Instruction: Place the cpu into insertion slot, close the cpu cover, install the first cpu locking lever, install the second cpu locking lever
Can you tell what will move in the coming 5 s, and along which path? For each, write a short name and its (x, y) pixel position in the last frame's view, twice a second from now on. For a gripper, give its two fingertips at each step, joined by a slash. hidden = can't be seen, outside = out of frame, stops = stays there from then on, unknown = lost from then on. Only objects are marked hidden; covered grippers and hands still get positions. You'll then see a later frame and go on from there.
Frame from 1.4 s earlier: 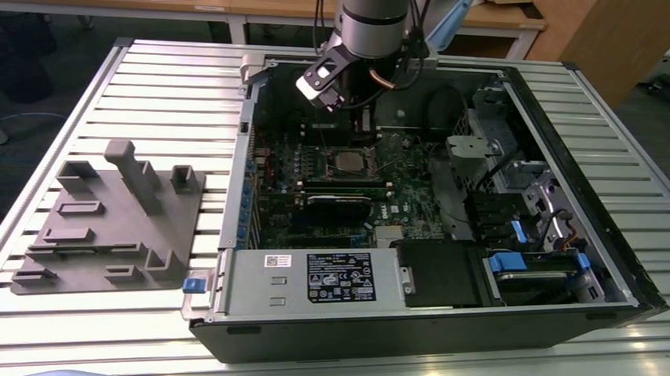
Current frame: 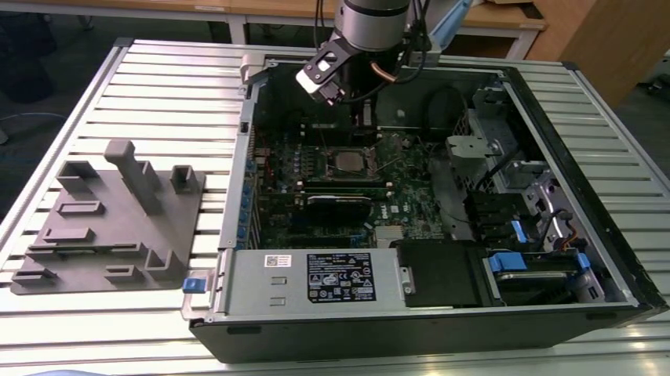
gripper: (358, 142)/(358, 142) (358, 141)/(358, 141) (358, 139)/(358, 139) (358, 139)/(358, 139) (359, 139)/(359, 139) (361, 139)/(361, 139) (363, 139)/(363, 139) (365, 139)/(365, 139) (368, 139)/(368, 139) stops

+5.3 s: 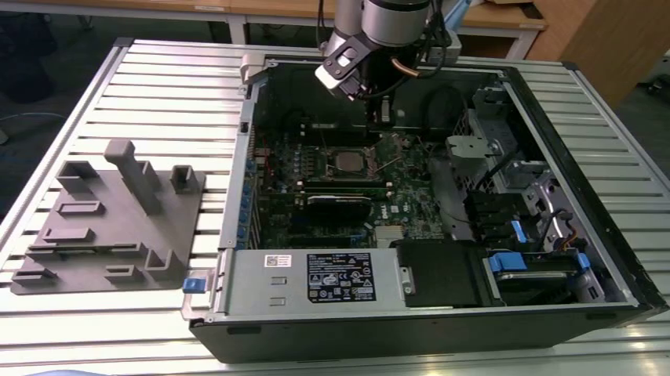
gripper: (372, 139)/(372, 139) (373, 139)/(373, 139) (374, 139)/(374, 139) (377, 139)/(377, 139) (382, 139)/(382, 139) (386, 139)/(386, 139) (388, 139)/(388, 139) (389, 139)/(389, 139) (392, 139)/(392, 139) (394, 139)/(394, 139) (398, 139)/(398, 139)

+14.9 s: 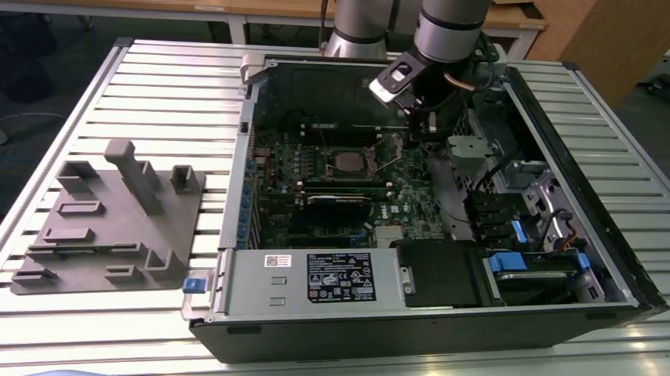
gripper: (412, 147)/(412, 147) (411, 149)/(411, 149) (411, 150)/(411, 150) (410, 150)/(410, 150) (409, 150)/(409, 150) (407, 150)/(407, 150) (405, 150)/(405, 150) (403, 150)/(403, 150) (400, 150)/(400, 150) stops

